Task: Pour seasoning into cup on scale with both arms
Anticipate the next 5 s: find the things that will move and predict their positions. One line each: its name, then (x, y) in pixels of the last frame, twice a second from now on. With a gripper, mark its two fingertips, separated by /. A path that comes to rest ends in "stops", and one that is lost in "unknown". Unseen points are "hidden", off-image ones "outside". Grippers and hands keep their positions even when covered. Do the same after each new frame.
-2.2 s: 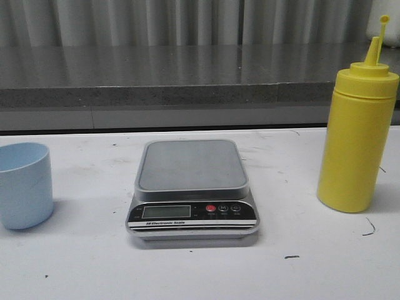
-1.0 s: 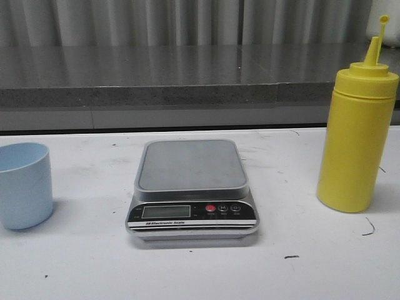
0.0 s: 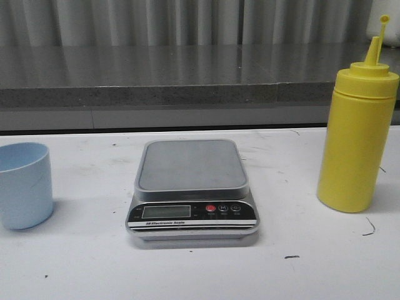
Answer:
light blue cup: (23, 185) (23, 185) (23, 185) (23, 185) (23, 185) (23, 183) (48, 150) (131, 117) (172, 127) (180, 132) (181, 133)
robot's left gripper: outside outside outside outside (18, 149)/(50, 162) (34, 182)/(51, 190) (47, 151)/(49, 152) (151, 110)/(152, 111) (199, 126)/(201, 127) (197, 125)/(206, 128) (186, 98)/(217, 108)

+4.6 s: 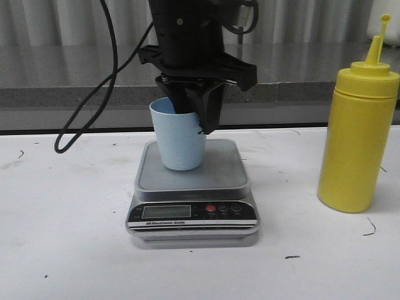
robot's left gripper: (195, 124)/(209, 129) (185, 93)/(216, 103) (120, 70)/(121, 70) outside outside outside outside stops
robot's right gripper: outside outside outside outside outside outside outside (378, 158)/outside (351, 198)/(399, 196) (340, 205)/(386, 205) (338, 199)/(384, 200)

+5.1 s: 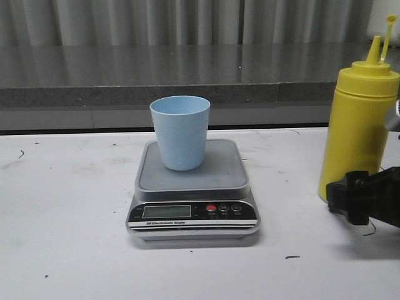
yellow squeeze bottle: (358, 133) (360, 130) (359, 129) (360, 129) (356, 121) (328, 83) (298, 52) (274, 41) (272, 45) (270, 41) (271, 25)
robot's right gripper: (336, 195)/(382, 197) (327, 169)/(371, 172) (320, 151)/(362, 154) (322, 151)/(361, 154) (323, 151)/(361, 153) (309, 125)/(343, 109) (286, 94)/(302, 64) (279, 82)/(283, 51) (281, 83)/(280, 53) (281, 84)/(282, 54) (253, 74)/(277, 61)

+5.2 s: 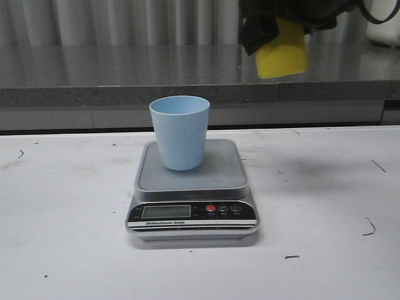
yellow squeeze bottle: (274, 6) (350, 3) (360, 60) (346, 114) (339, 115) (338, 114) (339, 114) (346, 115) (347, 126) stops
robot's right gripper: (250, 43)/(280, 39) (313, 32)/(353, 22) (318, 88)/(361, 84) (310, 138)/(350, 136) (304, 137)/(342, 136) (302, 136)/(340, 135) (303, 136)/(341, 135) (311, 136)/(351, 136) (309, 133)/(352, 133) (307, 131)/(352, 131) (312, 143)/(358, 139)

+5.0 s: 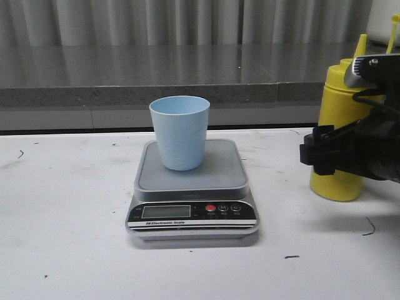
robot's right gripper: (312, 143)/(358, 140) (331, 154)/(381, 149) (388, 94)/outside outside outside outside outside outside outside outside outside

